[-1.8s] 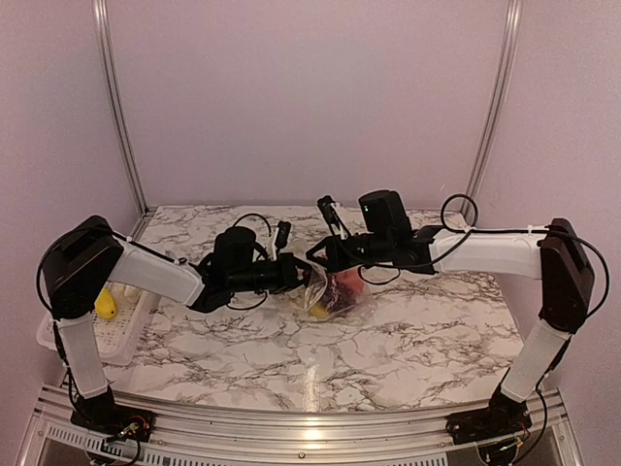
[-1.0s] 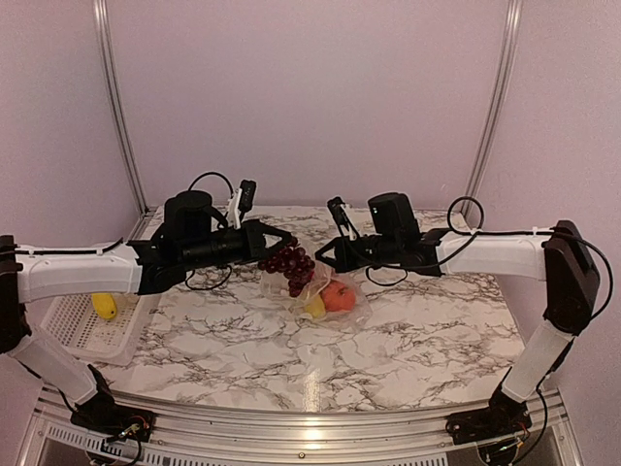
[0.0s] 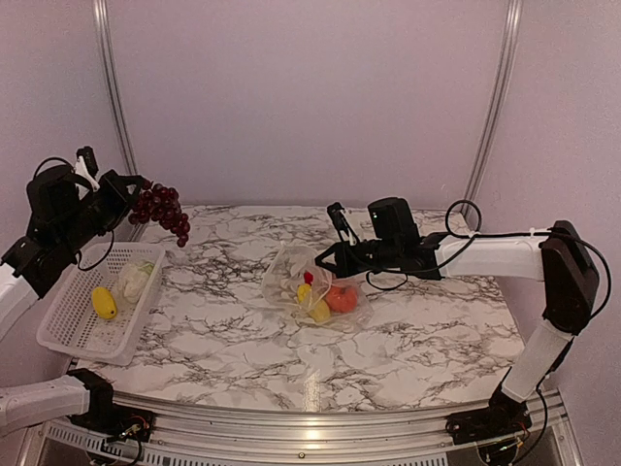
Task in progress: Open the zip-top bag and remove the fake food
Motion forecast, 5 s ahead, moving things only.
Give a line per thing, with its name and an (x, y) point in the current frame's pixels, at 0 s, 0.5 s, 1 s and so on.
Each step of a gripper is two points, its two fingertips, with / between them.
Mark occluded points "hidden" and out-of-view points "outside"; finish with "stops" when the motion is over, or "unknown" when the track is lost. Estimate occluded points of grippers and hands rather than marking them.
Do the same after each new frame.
clear zip-top bag: (315, 288) (315, 288) (315, 289) (314, 289) (314, 289) (314, 288) (316, 289) (325, 289) (330, 291) (330, 290) (316, 297)
bunch of purple grapes: (162, 211) (115, 260) (112, 298) (108, 330) (106, 334) stops
yellow toy corn cob: (312, 303) (312, 303) (312, 304) (312, 304) (312, 304) (312, 304) (312, 304) (319, 303) (326, 301) (317, 287) (291, 290)
red toy bell pepper: (319, 280) (319, 280) (319, 280) (319, 280) (319, 280) (319, 280) (320, 280) (335, 278) (340, 273) (341, 271) (326, 277)
robot's left gripper: (143, 180)/(143, 180) (90, 235)/(90, 235) (84, 276)/(84, 275) (104, 297)/(112, 284) (149, 268)/(162, 252) (234, 262)/(246, 255) (294, 278)/(302, 275) (301, 295)/(317, 290) (306, 295)/(329, 291) (302, 298)/(320, 296) (278, 303)/(292, 304)
robot's right gripper: (317, 261)/(317, 261) (317, 261)/(317, 261) (316, 264)/(316, 264) (316, 264)/(316, 264) (315, 265)/(315, 265) (313, 261)/(313, 261) (313, 260)/(313, 260) (316, 258)/(316, 258) (321, 262)/(321, 262) (327, 262)/(327, 262) (317, 273)/(317, 273)

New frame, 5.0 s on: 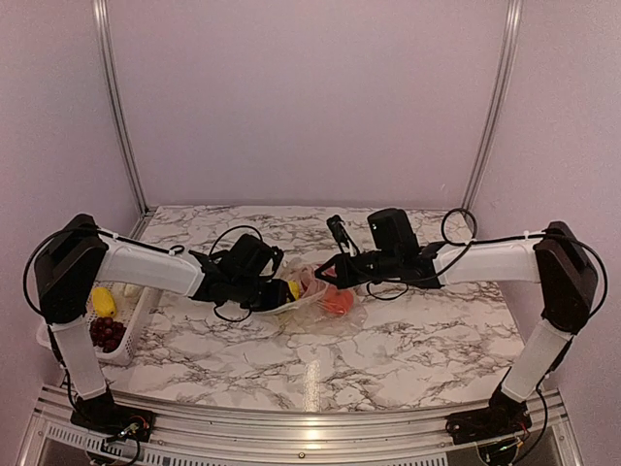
clear zip-top bag: (314, 297) (313, 298) (306, 294) (306, 294) (306, 294) (304, 294) (300, 291) (296, 293) (286, 298) (293, 301) (300, 305)
yellow toy corn cob: (289, 290) (286, 281) (215, 232) (121, 260) (103, 284) (88, 309) stops
orange toy pumpkin: (337, 300) (334, 302) (325, 307) (325, 307) (325, 307) (325, 307) (322, 306) (320, 307) (305, 314) (311, 317) (316, 317)
red toy bell pepper: (325, 278) (318, 281) (308, 284) (308, 284) (308, 284) (308, 284) (312, 281) (311, 279) (291, 286) (297, 290) (302, 290)
robot's left gripper: (278, 302)/(293, 303) (281, 281)/(293, 281) (210, 234)/(222, 230) (114, 266)/(125, 256) (97, 286)/(110, 273) (105, 271)/(122, 255) (181, 252)/(193, 246) (246, 278)/(254, 276) (266, 289)/(273, 287) (269, 293)/(278, 291) (275, 299)/(284, 297)
robot's right gripper: (316, 274)/(316, 274) (310, 276)/(310, 276) (310, 276)/(310, 276) (310, 276)/(310, 276) (311, 275)/(311, 275) (308, 275)/(308, 275) (294, 263)/(294, 263) (277, 259)/(277, 259) (257, 253)/(257, 253) (308, 253)/(320, 253) (324, 301)/(336, 299)

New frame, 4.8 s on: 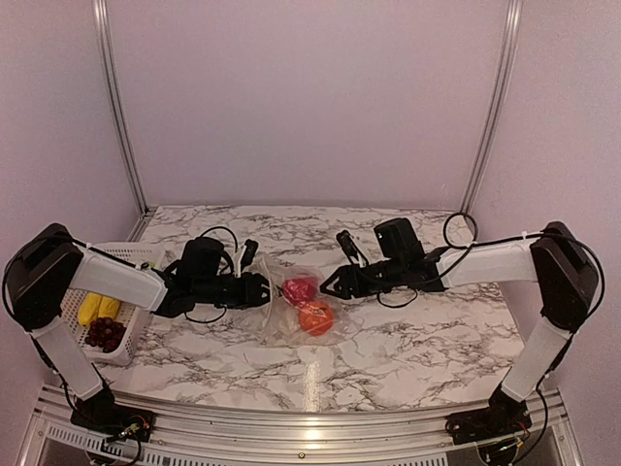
clear zip-top bag: (299, 303) (301, 308) (301, 312) (297, 313) (290, 308) (290, 306) (289, 305) (288, 305) (288, 305) (283, 309) (277, 311)
orange toy pumpkin: (315, 317) (317, 317) (310, 319) (301, 318) (281, 301) (216, 267) (143, 255) (106, 263) (103, 272) (105, 277) (105, 277)
red toy bell pepper: (300, 290) (307, 290) (313, 291) (312, 293) (313, 292) (317, 292) (319, 292) (319, 292) (319, 293) (317, 297) (313, 302)
robot's left gripper: (273, 295)/(282, 293) (281, 310)/(290, 308) (292, 321)/(302, 320) (292, 324)/(306, 322) (275, 308)/(289, 308) (221, 276)/(234, 273) (130, 262)/(142, 251) (98, 270)/(109, 256) (95, 272)/(110, 253) (135, 253)/(146, 241) (201, 291)/(208, 286)
robot's right gripper: (322, 288)/(335, 287) (330, 313)/(336, 313) (332, 322)/(333, 322) (315, 325)/(315, 325) (325, 320)/(325, 320) (332, 318)/(332, 318) (331, 317)/(331, 317) (330, 317)/(330, 317) (329, 317)/(329, 317) (324, 322)/(324, 322) (314, 328)/(322, 328)

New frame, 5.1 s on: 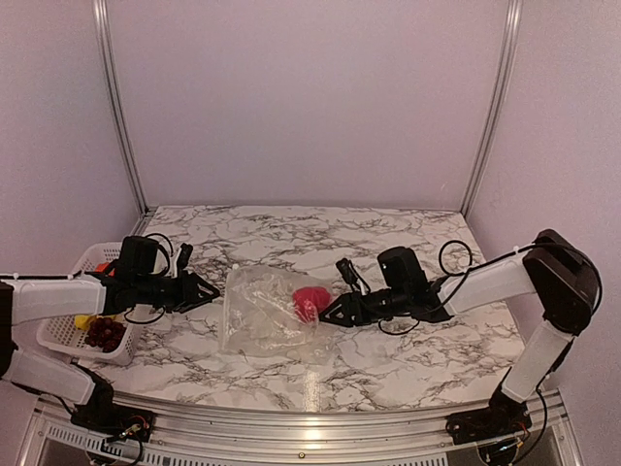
clear zip-top bag: (276, 312) (276, 312) (277, 314) (276, 315) (275, 313) (283, 312) (288, 314) (290, 316) (296, 313) (298, 310) (296, 307)
red toy bell pepper: (311, 303) (310, 303) (301, 302) (296, 303) (298, 304) (304, 306) (300, 308) (291, 311) (240, 284) (161, 261) (119, 283)
robot's left gripper: (211, 297)/(218, 293) (237, 306)/(244, 303) (261, 310)/(268, 307) (275, 308)/(288, 300) (283, 301)/(293, 297) (271, 302)/(283, 299) (291, 305)/(311, 305) (287, 308)/(306, 310) (246, 290)/(264, 290) (151, 250)/(168, 238) (110, 285)/(126, 268)
robot's right gripper: (321, 317)/(331, 316) (319, 294)/(332, 296) (319, 303)/(322, 303) (308, 318)/(308, 318) (308, 319)/(308, 319) (322, 318)/(322, 318) (313, 314)/(313, 314) (313, 316)/(313, 316) (337, 315)/(337, 315) (340, 301)/(340, 301) (340, 294)/(340, 294)

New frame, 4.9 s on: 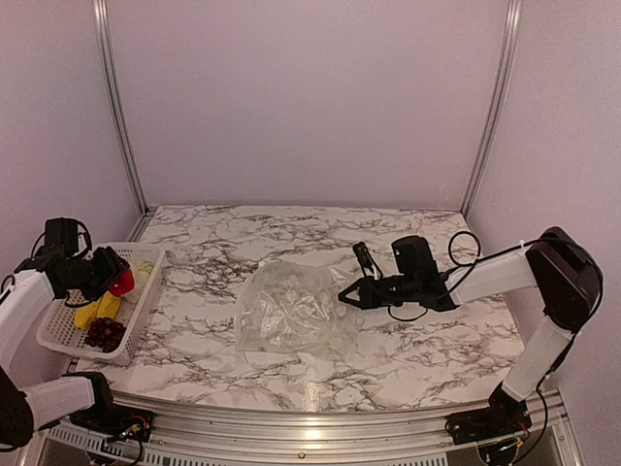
clear zip-top bag: (296, 308) (295, 303) (294, 295) (280, 302) (281, 303) (281, 304) (284, 307) (285, 313) (285, 311) (269, 281) (273, 271)
red toy bell pepper: (118, 280) (123, 309) stops
robot's left gripper: (111, 282)/(127, 265) (107, 295)/(131, 269) (153, 245)/(175, 230) (238, 216)/(262, 220) (272, 223)/(296, 233) (302, 229)/(321, 244) (314, 227)/(317, 255) (328, 233)/(324, 255) (326, 256)/(326, 256) (290, 221)/(290, 222) (289, 203)/(289, 203)
robot's right gripper: (340, 296)/(340, 296) (340, 285)/(340, 285) (331, 269)/(331, 269) (313, 281)/(313, 281) (315, 282)/(315, 282) (316, 283)/(316, 283) (317, 283)/(317, 283) (318, 287)/(318, 287) (318, 285)/(318, 285) (335, 294)/(339, 272) (331, 309)/(344, 289)

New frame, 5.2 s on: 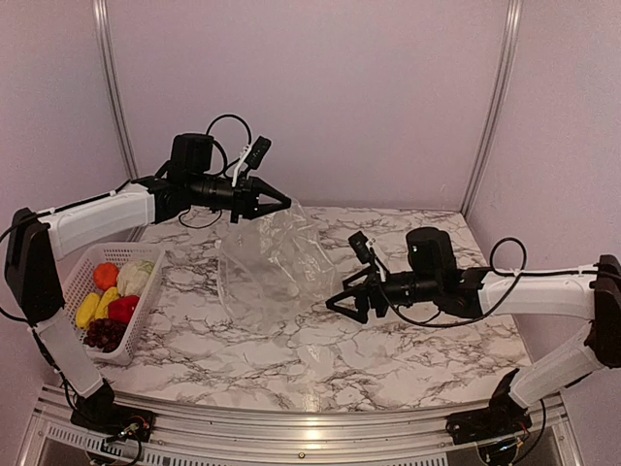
clear zip-top bag: (275, 267) (280, 275) (278, 274) (275, 267) (273, 260) (271, 259) (291, 278) (317, 279) (320, 283) stops
robot's left gripper: (289, 204)/(289, 204) (289, 206)/(289, 206) (286, 207)/(286, 208) (282, 203)/(282, 203) (285, 205)/(285, 205) (280, 201)/(280, 201) (267, 179)/(281, 181) (226, 241)/(250, 240) (256, 273)/(278, 277) (272, 302)/(278, 302) (260, 308)/(276, 309)
robot's right gripper: (328, 303)/(342, 286) (335, 278)/(345, 262) (327, 265)/(339, 250) (341, 289)/(352, 270) (316, 248)/(333, 239) (319, 283)/(319, 283) (341, 309)/(341, 309) (371, 297)/(380, 302) (363, 279)/(374, 282) (354, 313)/(365, 314) (355, 311)/(369, 310)

